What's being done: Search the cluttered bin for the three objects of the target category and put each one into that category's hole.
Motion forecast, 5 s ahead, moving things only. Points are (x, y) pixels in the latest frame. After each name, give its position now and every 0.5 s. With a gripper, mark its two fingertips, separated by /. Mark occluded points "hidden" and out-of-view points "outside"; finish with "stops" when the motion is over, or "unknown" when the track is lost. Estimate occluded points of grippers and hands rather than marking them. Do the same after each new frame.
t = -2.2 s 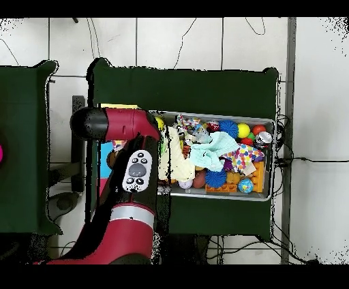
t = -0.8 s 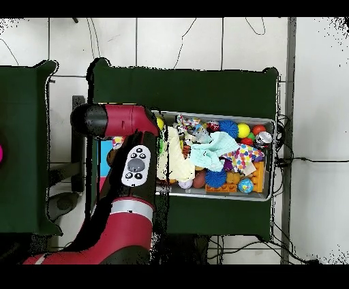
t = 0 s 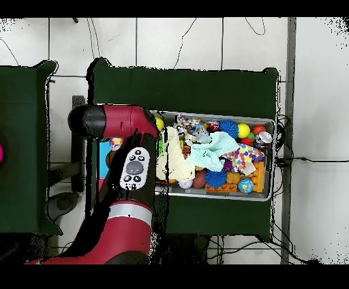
colorful polka-dot cloth: (117, 128) (117, 128) (117, 129) (117, 131) (110, 127) (101, 131) (100, 145) (105, 148) (107, 146) (106, 146) (107, 127)
gripper: (123, 122)/(123, 123) (121, 123)/(122, 124) (121, 124)/(122, 124) (122, 123)/(123, 123) (118, 120)/(118, 120) (108, 117)/(108, 117) (109, 131)/(109, 131) (120, 145)/(120, 145) (121, 140)/(121, 140) (121, 140)/(121, 140) (120, 135)/(120, 135)

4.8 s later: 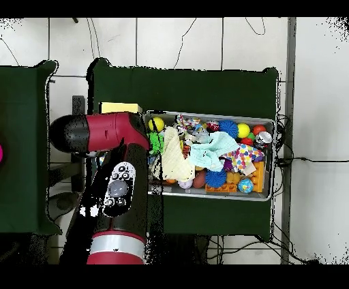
colorful polka-dot cloth: (105, 140) (109, 114) (111, 121) (110, 133) (113, 136) (113, 136) (113, 136) (113, 136) (112, 136) stops
gripper: (120, 137)/(120, 137) (115, 108)/(115, 108) (118, 114)/(118, 114) (123, 126)/(123, 126) (123, 127)/(123, 127) (123, 127)/(123, 127) (117, 123)/(124, 126) (117, 123)/(124, 126) (117, 122)/(123, 126) (113, 121)/(123, 127) (111, 118)/(121, 124)

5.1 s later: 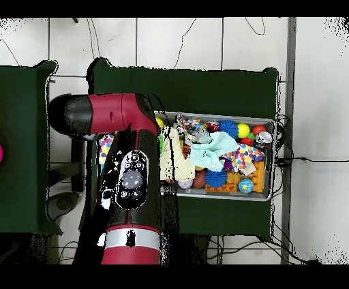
colorful polka-dot cloth: (110, 135) (109, 136) (109, 136) (109, 136) (109, 136) (111, 134) (115, 127) (117, 126) (119, 125) stops
gripper: (111, 118)/(121, 124) (115, 122)/(124, 128) (117, 126)/(126, 131) (116, 123)/(126, 128) (116, 122)/(126, 127) (121, 123)/(123, 124) (125, 122)/(125, 122) (124, 116)/(124, 116) (125, 114)/(125, 114) (125, 115)/(125, 115) (123, 116)/(129, 120)

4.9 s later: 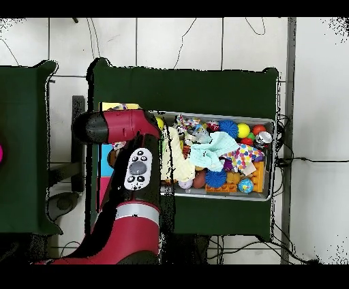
gripper: (123, 116)/(129, 120) (123, 116)/(129, 120) (118, 118)/(126, 122) (117, 119)/(125, 123) (117, 118)/(125, 123) (118, 118)/(126, 122) (118, 118)/(126, 122) (118, 118)/(126, 122) (117, 118)/(125, 122) (117, 116)/(126, 122) (115, 108)/(126, 115)

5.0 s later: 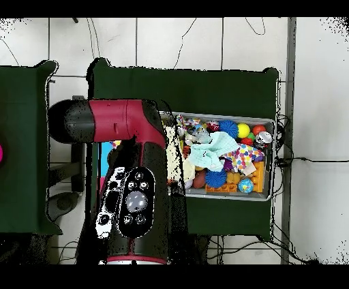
gripper: (115, 108)/(126, 115) (119, 113)/(129, 119) (123, 122)/(133, 128) (123, 122)/(133, 128) (123, 122)/(133, 128) (123, 122)/(133, 128) (128, 124)/(128, 124) (128, 124)/(128, 124) (127, 121)/(127, 121) (123, 117)/(123, 117) (122, 122)/(122, 122)

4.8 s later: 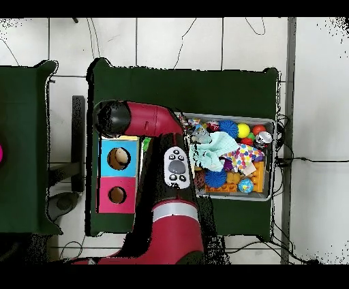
gripper: (123, 119)/(123, 119) (122, 127)/(122, 127) (121, 126)/(122, 127) (117, 122)/(123, 127) (117, 122)/(123, 127) (120, 126)/(120, 126) (121, 126)/(121, 126) (119, 127)/(119, 127) (118, 124)/(118, 124) (117, 126)/(117, 126) (111, 126)/(116, 129)

